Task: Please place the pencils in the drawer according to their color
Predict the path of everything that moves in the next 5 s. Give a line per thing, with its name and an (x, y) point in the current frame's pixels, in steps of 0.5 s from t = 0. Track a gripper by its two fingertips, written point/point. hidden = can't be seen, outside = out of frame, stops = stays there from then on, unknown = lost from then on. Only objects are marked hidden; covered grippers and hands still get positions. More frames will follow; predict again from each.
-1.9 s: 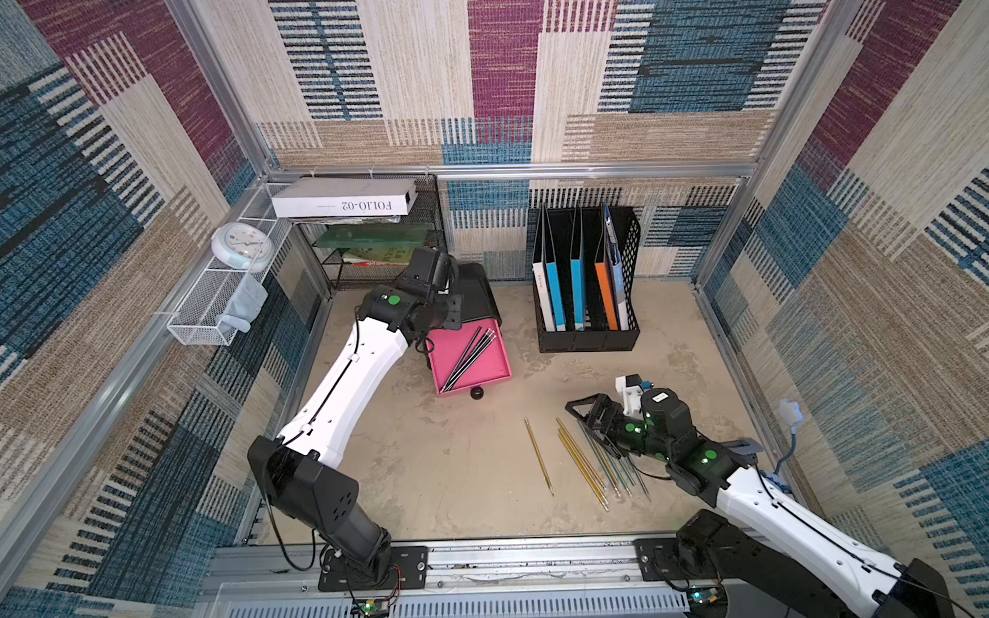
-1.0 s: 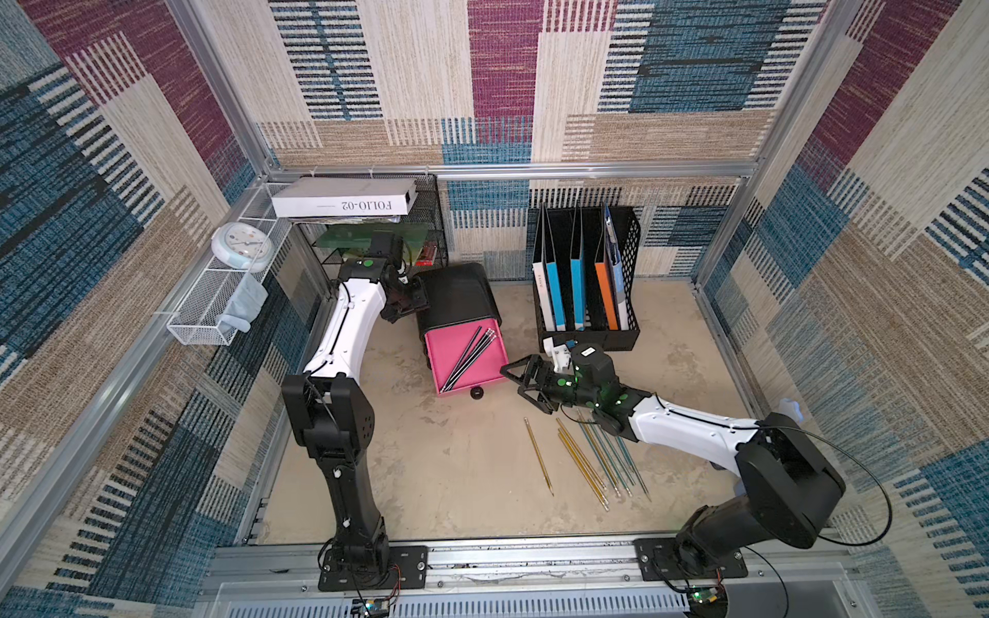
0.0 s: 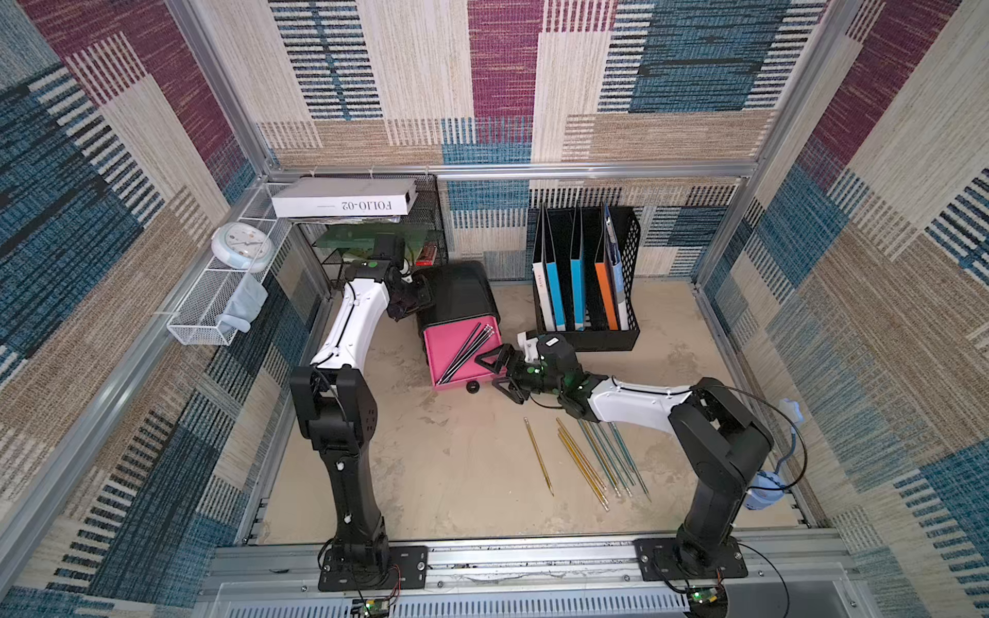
pink drawer with black knob: (464, 352) (458, 315) (456, 305) stops
robot's right gripper: (477, 356)/(493, 379) (467, 325)/(482, 348) (458, 304)/(472, 327) (456, 304)/(470, 327) (469, 318)/(482, 341) (480, 348)/(489, 366) (473, 341)/(479, 356) (470, 342)/(476, 355) (469, 343)/(473, 353) (470, 346)/(473, 353) (471, 344)/(478, 360)

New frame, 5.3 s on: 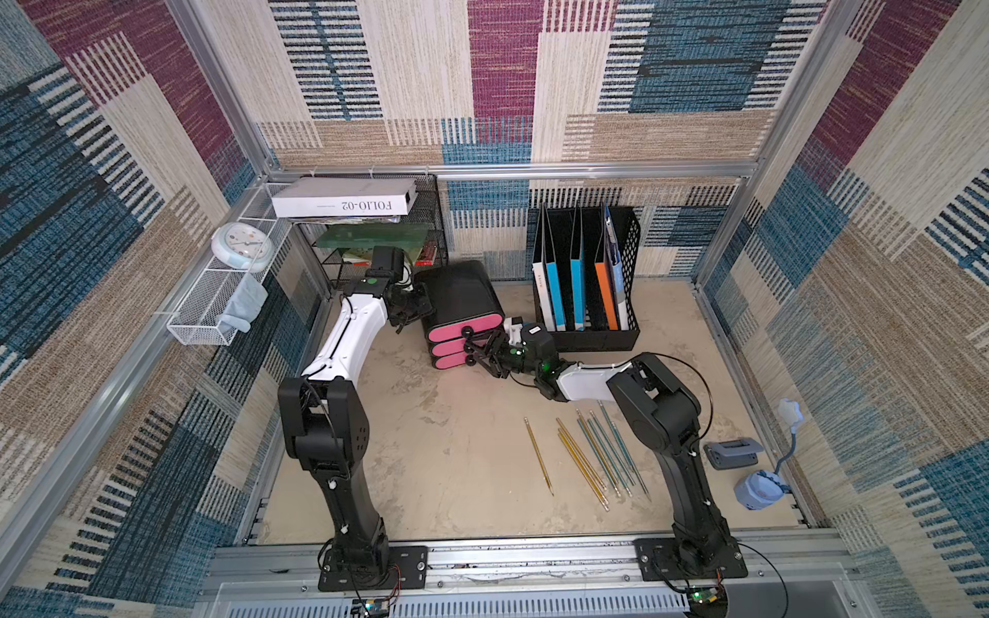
pink drawer with black knob: (462, 324) (462, 324) (462, 323) (465, 332) (470, 345) (474, 354) stops
robot's left gripper: (423, 318)/(438, 311) (423, 318)/(438, 311) (424, 316)/(438, 310) (424, 316)/(438, 310) (424, 317)/(438, 310) (426, 317)/(440, 310) (428, 316)/(445, 308) (415, 313)/(433, 305) (439, 352)/(460, 345) (483, 415)/(506, 411) (515, 426)/(536, 420)
robot's right gripper: (467, 340)/(474, 354) (466, 338)/(472, 351) (468, 341)/(472, 349) (474, 351)/(477, 359) (478, 364)/(482, 371) (478, 372)/(485, 385) (475, 367)/(490, 390) (487, 375)/(504, 395) (513, 385)/(535, 403) (552, 411)/(578, 426) (570, 421)/(597, 436)

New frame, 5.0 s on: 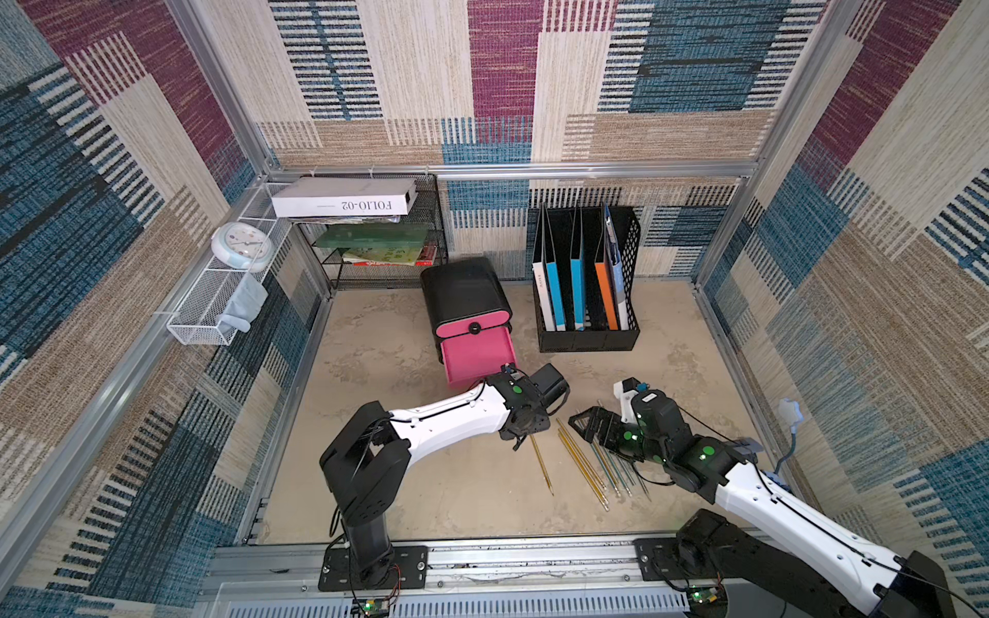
yellow pencil: (538, 456) (538, 456) (538, 456) (538, 456) (538, 456) (538, 456) (530, 450) (503, 405) (494, 370) (491, 340) (488, 346)
robot's left gripper: (515, 426)/(536, 420) (519, 425)/(538, 419) (518, 425)/(534, 420) (519, 425)/(529, 422) (520, 426)/(524, 425) (527, 422)/(529, 422) (524, 410)/(526, 409) (507, 361)/(509, 361) (496, 318)/(498, 319) (494, 308)/(496, 309) (500, 310)/(501, 311)
robot's right gripper: (570, 421)/(597, 436) (574, 431)/(599, 447) (574, 429)/(599, 446) (574, 428)/(599, 445) (575, 425)/(600, 443) (576, 422)/(600, 440) (572, 418)/(593, 437) (560, 406)/(576, 424) (556, 396)/(570, 415) (561, 392)/(573, 413) (563, 389)/(576, 411)

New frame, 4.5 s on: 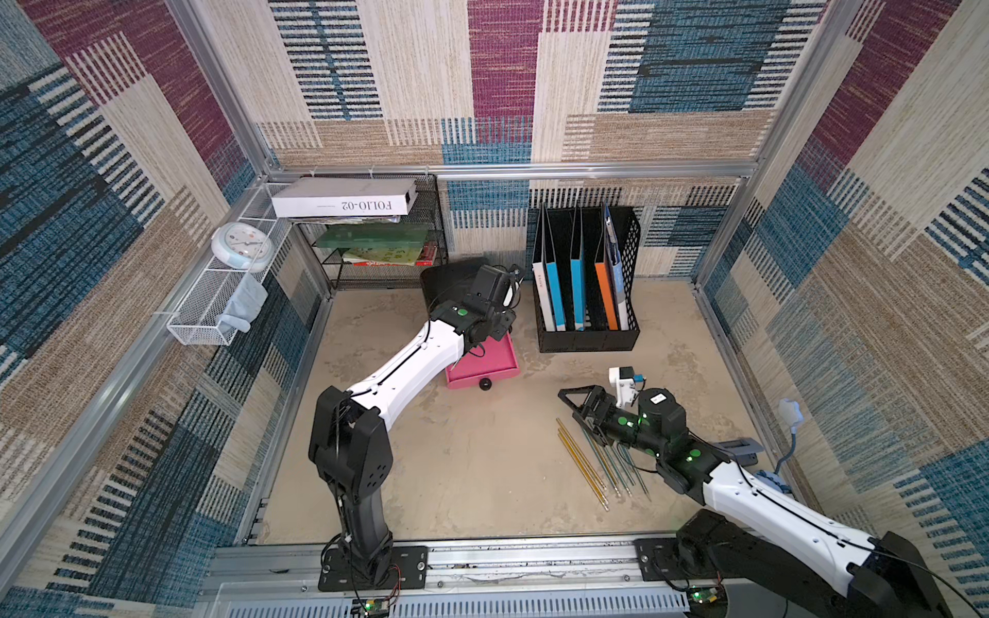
yellow pencil: (491, 340) (488, 346) (486, 353) (484, 358) stops
robot's left gripper: (494, 308)/(496, 309) (500, 310)/(501, 311) (491, 323)/(499, 327) (490, 314)/(503, 321) (502, 328)/(520, 331) (508, 402)/(527, 398) (538, 428)/(556, 423) (553, 430)/(570, 424) (561, 452)/(577, 446) (570, 471)/(586, 465) (555, 460)/(569, 453)
robot's right gripper: (561, 392)/(573, 413) (563, 389)/(576, 411) (566, 388)/(578, 409) (568, 389)/(581, 410) (567, 395)/(584, 415) (559, 402)/(581, 420) (562, 408)/(587, 426) (580, 401)/(608, 422) (588, 421)/(614, 445) (601, 419)/(625, 450) (603, 416)/(625, 449)

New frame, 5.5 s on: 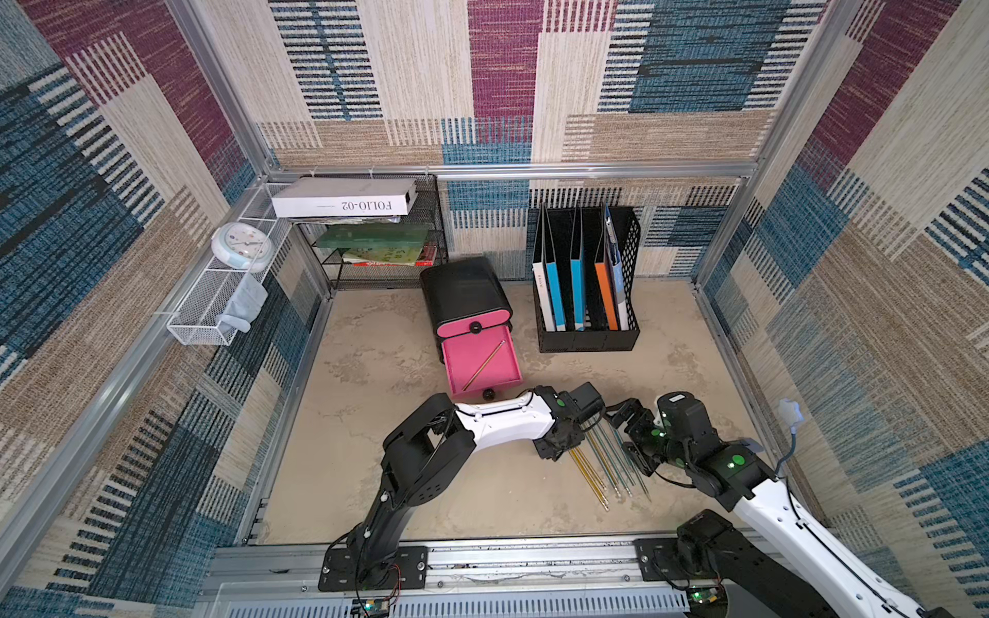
yellow pencil: (583, 470) (585, 473) (575, 471) (552, 457) (552, 457) (552, 457) (552, 457) (550, 458) (542, 460) (525, 435) (503, 385)
yellow pencil: (579, 462) (582, 465) (574, 463) (553, 448) stops
robot's left gripper: (552, 448)/(566, 441) (560, 444)/(567, 441) (559, 436)/(562, 434) (535, 426)/(546, 423) (527, 433)/(539, 430) (534, 447)/(545, 443) (538, 447)/(549, 444) (538, 449)/(542, 448) (532, 451)/(534, 450) (532, 427)/(534, 427) (507, 368)/(509, 369)
robot's right gripper: (602, 412)/(622, 445) (601, 411)/(621, 444) (602, 410)/(622, 444) (601, 410)/(621, 443) (601, 413)/(620, 446) (600, 413)/(619, 447) (600, 414)/(618, 447) (600, 414)/(619, 447) (599, 414)/(617, 447) (584, 411)/(601, 441) (566, 402)/(581, 426)

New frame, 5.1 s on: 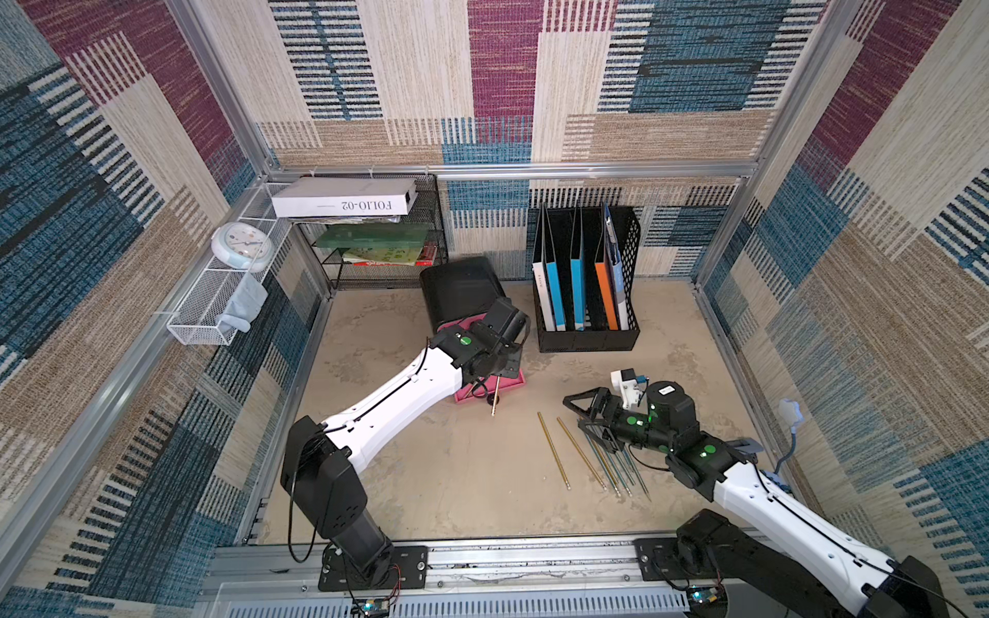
yellow pencil: (499, 375) (490, 357) (487, 362) (485, 367) stops
robot's left gripper: (502, 358)/(504, 358) (497, 332)/(499, 333) (493, 344)/(495, 345) (488, 354)/(493, 358) (487, 345)/(498, 352) (485, 372)/(500, 374) (518, 435)/(533, 430) (547, 450)/(561, 444) (545, 456)/(559, 451) (544, 459)/(553, 456) (544, 460)/(546, 459)
robot's right gripper: (565, 400)/(578, 423) (557, 399)/(571, 421) (558, 397)/(572, 420) (561, 395)/(575, 418) (565, 393)/(577, 416) (564, 401)/(581, 423) (566, 417)/(589, 436) (582, 439)/(607, 461) stops

